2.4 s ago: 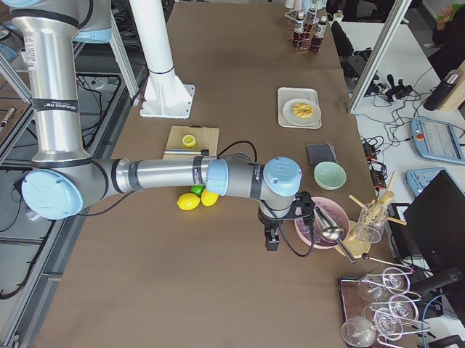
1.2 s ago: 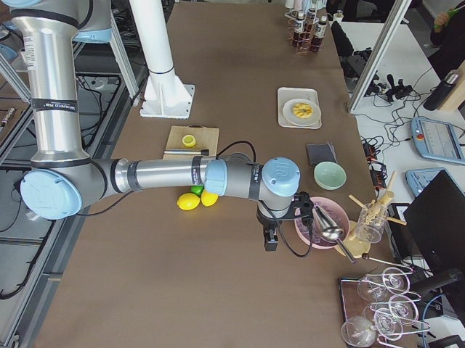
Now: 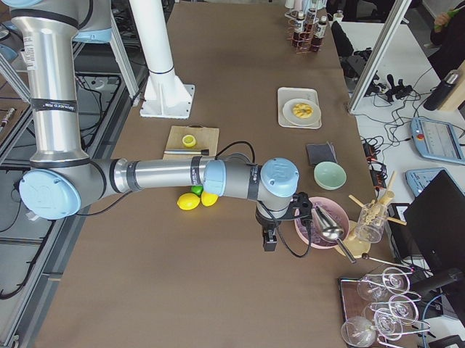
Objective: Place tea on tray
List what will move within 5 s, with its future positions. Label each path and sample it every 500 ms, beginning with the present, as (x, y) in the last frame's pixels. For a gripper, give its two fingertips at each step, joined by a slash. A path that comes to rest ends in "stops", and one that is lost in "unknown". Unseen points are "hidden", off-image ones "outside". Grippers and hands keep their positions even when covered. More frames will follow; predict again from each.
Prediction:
dark tea bottle with white cap: (299, 30) (299, 30) (299, 30) (299, 30) (299, 30) (299, 30) (299, 30) (299, 30) (299, 30) (300, 25) (302, 19)
robot's left gripper: outside/(269, 2) outside/(269, 2) outside outside (282, 0)/(282, 8) (284, 5)/(287, 13) (294, 7)/(297, 15) (298, 9)/(300, 17) (299, 11)/(300, 19) (300, 14)/(300, 17) (302, 8)/(302, 11)
robot's right gripper: (263, 218)/(266, 245) (263, 217)/(266, 244) (263, 217)/(266, 244) (263, 218)/(265, 245) (261, 219)/(263, 246) (259, 220)/(260, 248) stops

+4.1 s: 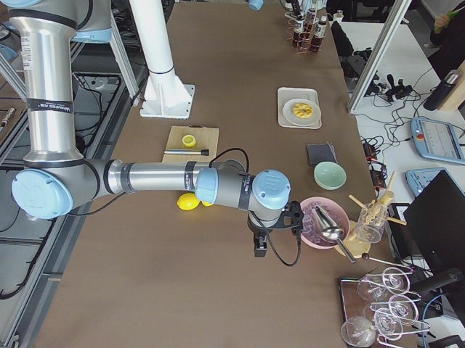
dark tea bottle with white cap: (299, 30) (300, 24) (302, 19) (303, 13) (301, 8) (298, 9) (294, 29) (277, 53) (259, 77) (251, 85) (248, 88)
robot's left gripper: (299, 11)/(300, 19) (300, 14)/(300, 17) (302, 7)/(302, 10) outside outside outside (296, 11)/(297, 14) (282, 39)/(282, 42) (260, 61)/(259, 64) (249, 69)/(248, 72) (249, 70)/(247, 73)
robot's right gripper: (256, 222)/(257, 249) (256, 222)/(257, 249) (256, 222)/(257, 249) (255, 222)/(256, 250) (254, 223)/(254, 250) (252, 223)/(253, 251) (253, 223)/(253, 251) (257, 216)/(258, 244) (257, 217)/(257, 245) (257, 215)/(258, 242) (248, 211)/(249, 238)

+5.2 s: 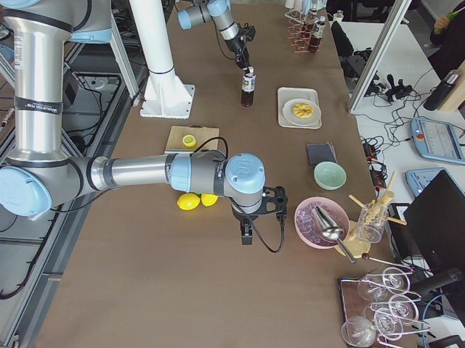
robot's left gripper: (249, 70)/(248, 73) (251, 69)/(250, 73) (252, 69)/(251, 73) (252, 68)/(250, 74) (253, 59)/(250, 70) (278, 32)/(275, 42) (291, 0)/(289, 10) outside outside outside outside
robot's right gripper: (246, 210)/(247, 238) (246, 210)/(247, 238) (246, 211)/(246, 238) (246, 210)/(247, 238) (248, 208)/(249, 235) (259, 197)/(261, 224) (275, 166)/(279, 190) (280, 130)/(283, 149) (273, 100)/(277, 116) (267, 79)/(270, 94) (267, 63)/(267, 77)

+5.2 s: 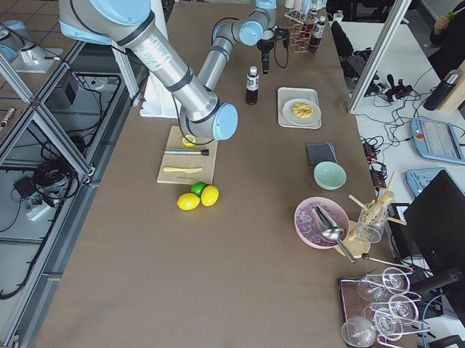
dark tea bottle with white cap: (252, 86) (252, 86) (252, 86) (252, 86) (252, 86) (255, 85) (263, 81) (272, 77) (284, 74) (295, 72) (299, 78)
robot's right gripper: (265, 60)/(265, 73) (259, 57)/(259, 68) (259, 62)/(259, 72) (256, 63)/(256, 73) (255, 66)/(254, 74) (256, 70)/(256, 73) (264, 63)/(263, 67) (276, 59)/(276, 63) (286, 57)/(287, 61) (300, 54)/(300, 58) (304, 62)/(304, 66)

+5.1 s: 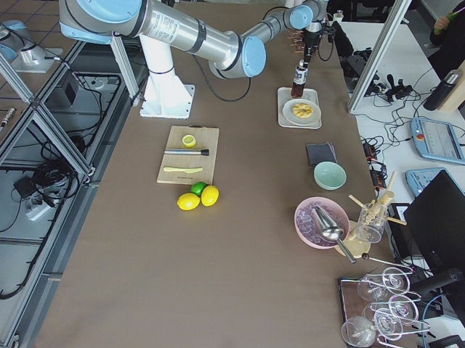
robot's right gripper: (304, 64)/(304, 67) (302, 62)/(302, 66) (301, 63)/(302, 67) (302, 62)/(303, 65) (303, 63)/(303, 66) (303, 64)/(304, 68) (305, 58)/(306, 68) (303, 50)/(303, 60) (293, 60)/(296, 69) (285, 103)/(290, 115) (275, 164)/(282, 182)

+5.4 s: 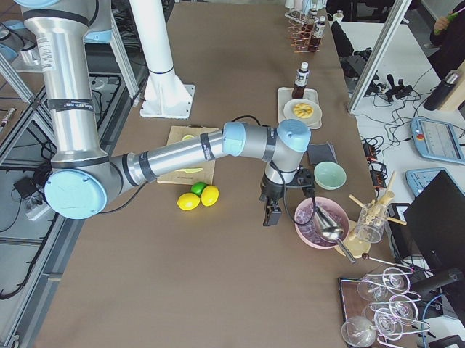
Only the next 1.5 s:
robot's right gripper: (262, 201)/(266, 224) (247, 217)/(248, 243) (245, 220)/(245, 246) (245, 220)/(245, 246)

